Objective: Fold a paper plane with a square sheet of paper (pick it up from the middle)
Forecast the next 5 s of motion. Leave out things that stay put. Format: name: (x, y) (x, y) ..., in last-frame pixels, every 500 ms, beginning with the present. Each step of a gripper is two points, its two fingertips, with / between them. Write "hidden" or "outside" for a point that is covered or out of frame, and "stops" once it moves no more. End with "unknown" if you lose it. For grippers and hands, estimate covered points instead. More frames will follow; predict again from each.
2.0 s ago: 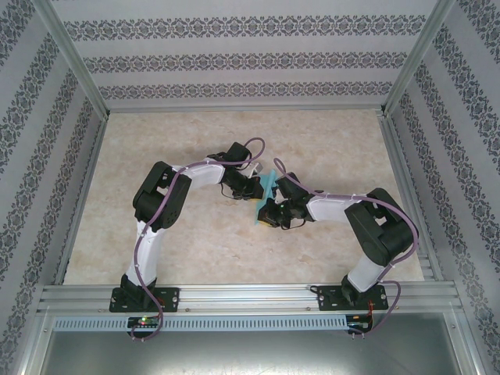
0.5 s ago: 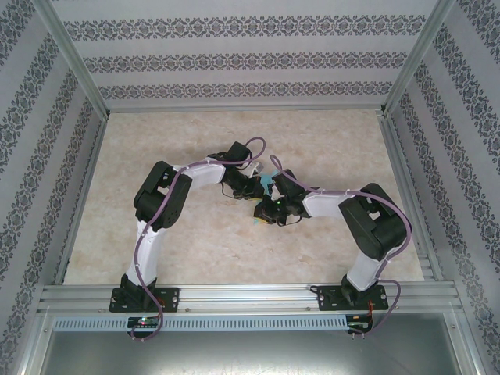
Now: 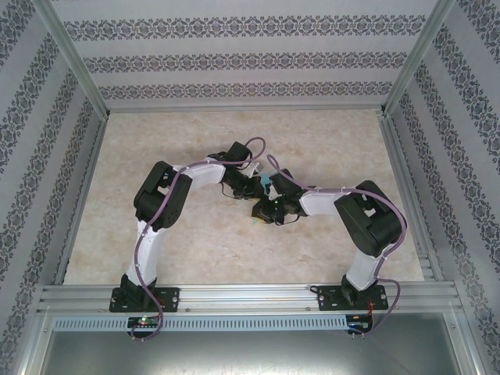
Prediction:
robot's right gripper: (252, 217)/(253, 218) (253, 218)/(254, 219) (254, 216)/(255, 216) (268, 199)/(270, 200) (266, 190)/(267, 191) (269, 191)/(270, 192) (266, 188)/(268, 189) (273, 186)/(274, 187) (291, 176)/(292, 177) (286, 172)/(287, 173) (275, 186)/(275, 186)

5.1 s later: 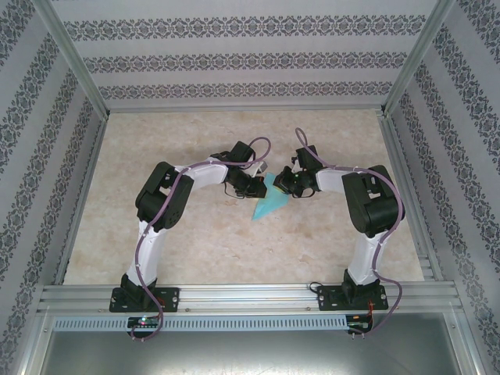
robot's left gripper: (264, 198)/(265, 198) (263, 196)/(267, 195) (267, 207)/(269, 207) (265, 211)/(268, 211) (261, 217)/(263, 217) (256, 227)/(258, 227) (265, 211)/(266, 211) (269, 204)/(271, 204) (266, 208)/(267, 208) (256, 218)/(259, 219) (256, 199)/(263, 200)

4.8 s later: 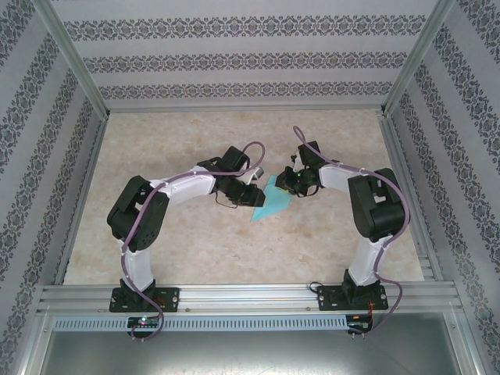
light blue folded paper: (275, 197) (276, 197) (276, 197) (275, 197) (275, 197) (277, 191) (279, 182) (281, 172) (279, 167) (277, 164) (277, 159)
robot's left gripper: (258, 205)/(263, 206) (256, 203)/(263, 204) (258, 204)/(265, 204) (261, 203)/(267, 203) (263, 205)/(264, 205) (267, 196)/(268, 196) (274, 183)/(274, 183) (275, 178)/(275, 178) (270, 179)/(274, 177) (257, 171)/(266, 168) (249, 177)/(261, 171)
robot's right gripper: (277, 186)/(280, 188) (282, 178)/(288, 181) (288, 186)/(294, 189) (287, 186)/(293, 190) (286, 187)/(292, 191) (285, 185)/(292, 191) (280, 166)/(284, 175) (274, 163)/(275, 171) (274, 165)/(274, 168) (273, 164)/(273, 164) (273, 157)/(273, 158)

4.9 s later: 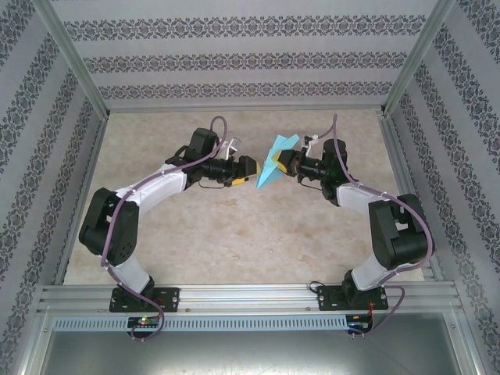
light blue folded paper: (277, 159) (274, 158) (274, 158) (274, 157) (274, 158) (273, 159) (265, 161) (243, 168) (256, 186) (259, 198) (259, 199)
robot's left gripper: (248, 178)/(260, 172) (259, 174)/(268, 167) (257, 176)/(268, 170) (263, 171)/(269, 167) (266, 171)/(269, 169) (267, 172)/(268, 171) (259, 170)/(261, 170) (232, 171)/(234, 172) (244, 201)/(245, 203) (253, 211)/(257, 221) (264, 210)/(275, 225)
robot's right gripper: (273, 158)/(273, 159) (269, 155)/(269, 156) (269, 155)/(269, 156) (269, 154)/(269, 155) (268, 155)/(268, 157) (268, 155)/(269, 160) (281, 155)/(284, 163) (301, 155)/(307, 164) (302, 157)/(309, 166) (302, 158)/(309, 167) (296, 173)/(304, 181)

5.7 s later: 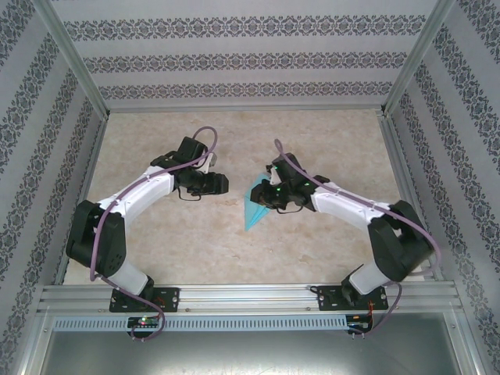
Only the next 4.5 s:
robot's left gripper: (211, 190)/(226, 189) (213, 192)/(227, 190) (215, 194)/(229, 192) (223, 197)/(236, 194) (237, 201)/(249, 197) (248, 200)/(260, 196) (252, 199)/(263, 196) (254, 201)/(262, 199) (255, 205)/(258, 204) (255, 209)/(256, 209)
robot's right gripper: (251, 199)/(255, 201) (251, 205)/(252, 206) (260, 213)/(260, 213) (261, 215)/(262, 215) stops

